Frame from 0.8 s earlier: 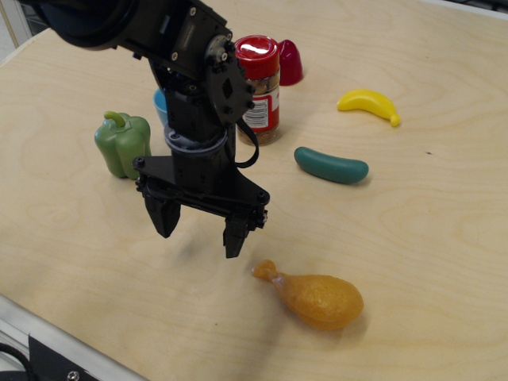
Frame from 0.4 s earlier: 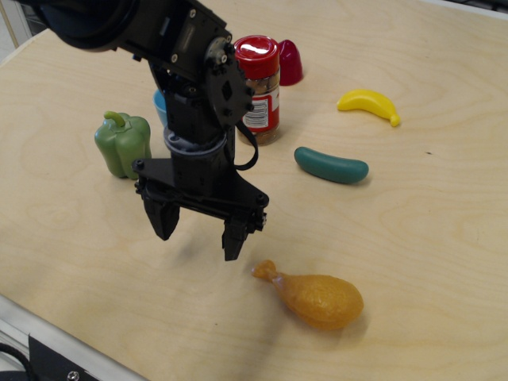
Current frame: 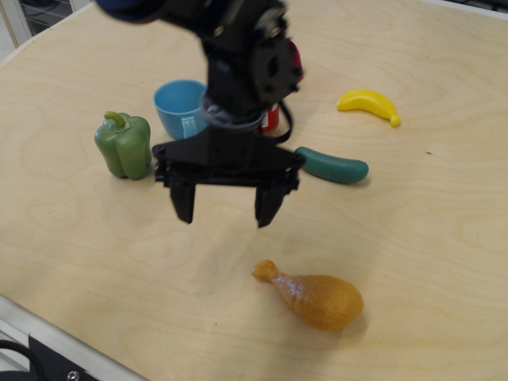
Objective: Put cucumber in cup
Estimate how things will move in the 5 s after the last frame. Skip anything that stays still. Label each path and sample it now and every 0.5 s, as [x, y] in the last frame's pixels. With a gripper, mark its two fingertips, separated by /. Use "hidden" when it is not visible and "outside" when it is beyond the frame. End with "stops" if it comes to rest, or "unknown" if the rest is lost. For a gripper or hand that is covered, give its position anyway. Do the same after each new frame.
green toy cucumber: [331, 166] [331, 166] [331, 166] [331, 166] [330, 168] [328, 162] [265, 155] [201, 135] [183, 98] [181, 81] [182, 91]
black robot gripper: [188, 221]/[261, 226] [267, 203]/[327, 180] [301, 190]/[348, 158] [317, 189]/[357, 155] [328, 190]/[350, 168] [323, 183]/[348, 164] [259, 178]/[286, 157] [195, 158]/[222, 136] [177, 119]/[202, 98] [175, 101]/[198, 80] [175, 109]/[206, 82]

